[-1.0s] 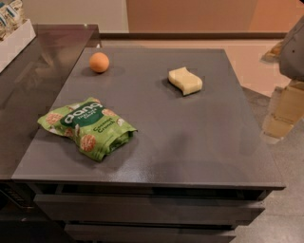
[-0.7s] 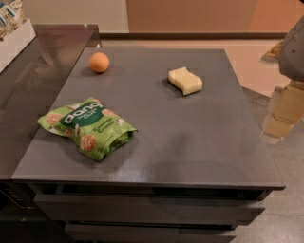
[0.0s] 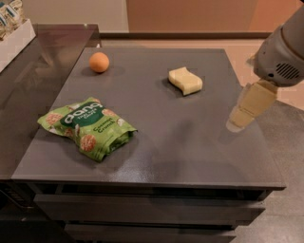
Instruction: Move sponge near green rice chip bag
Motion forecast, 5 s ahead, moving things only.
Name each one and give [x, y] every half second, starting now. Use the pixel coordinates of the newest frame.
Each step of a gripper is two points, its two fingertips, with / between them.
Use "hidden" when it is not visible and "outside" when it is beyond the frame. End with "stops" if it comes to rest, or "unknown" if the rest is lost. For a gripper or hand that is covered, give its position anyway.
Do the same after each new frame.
yellow sponge: [185, 81] [185, 81] [185, 81] [185, 81] [185, 81] [185, 81] [184, 79] [175, 77] [162, 79] [147, 90] [141, 98]
robot gripper with tan fingers: [233, 128]/[248, 63] [206, 113]/[232, 61] [187, 99]/[214, 57] [180, 98]/[206, 61] [174, 97]/[198, 64] [176, 94]/[194, 68] [179, 88]/[189, 75] [173, 87]/[182, 72] [162, 91]/[170, 73] [151, 101]/[156, 81] [147, 109]/[149, 87]

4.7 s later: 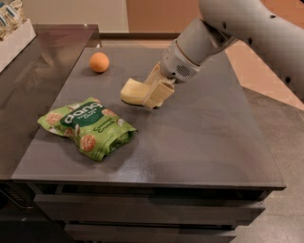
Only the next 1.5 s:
yellow sponge: [143, 94] [140, 100] [138, 103] [138, 103]
robot gripper with tan fingers: [148, 105]/[151, 84] [146, 111]/[148, 89] [145, 115]/[146, 90] [144, 117]/[145, 90]

